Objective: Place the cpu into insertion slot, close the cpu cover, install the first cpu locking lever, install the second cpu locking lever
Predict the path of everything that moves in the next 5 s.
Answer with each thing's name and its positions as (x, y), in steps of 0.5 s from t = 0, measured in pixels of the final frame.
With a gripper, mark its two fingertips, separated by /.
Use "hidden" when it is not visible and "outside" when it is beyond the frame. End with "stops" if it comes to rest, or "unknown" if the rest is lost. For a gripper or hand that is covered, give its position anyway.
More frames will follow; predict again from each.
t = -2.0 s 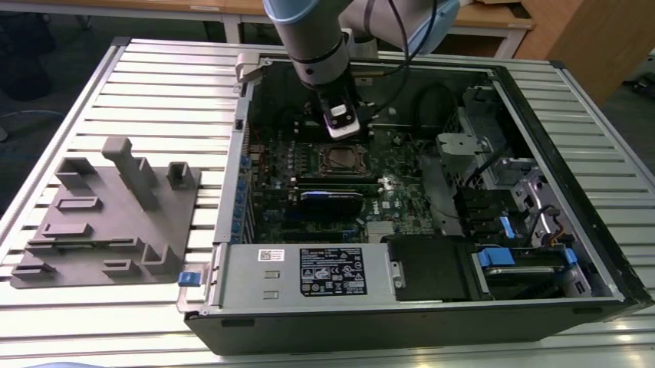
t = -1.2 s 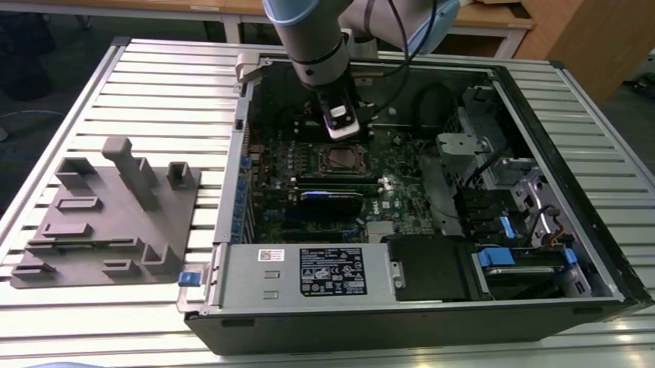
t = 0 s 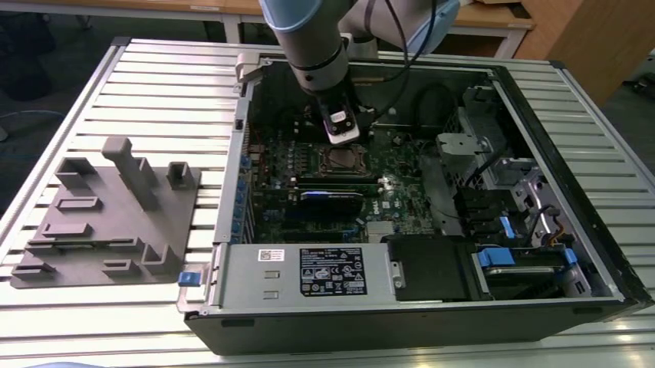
gripper: (350, 142)/(349, 142) (350, 144)/(350, 144) (350, 144)/(350, 144) (350, 142)/(350, 142) (351, 136)/(351, 136) (352, 131)/(352, 131) (352, 130)/(352, 130) (346, 132)/(345, 132) (337, 134)/(337, 134) (329, 135)/(329, 135) (328, 136)/(328, 136)

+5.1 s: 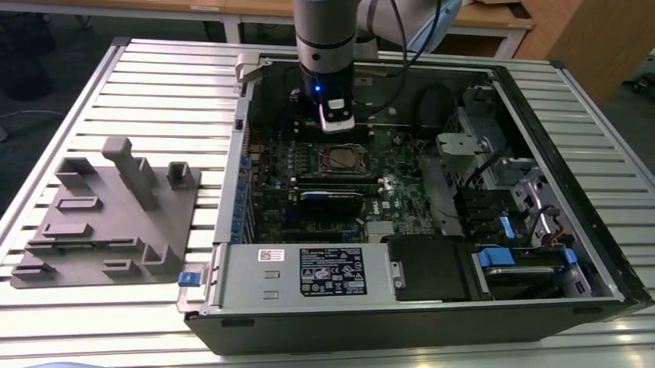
gripper: (328, 136)/(328, 136) (329, 132)/(328, 132) (329, 126)/(329, 126) (330, 127)/(329, 127) (330, 131)/(330, 131) (336, 131)/(336, 131) (340, 132)/(340, 132) (341, 133)/(340, 133) (340, 135)/(340, 135) stops

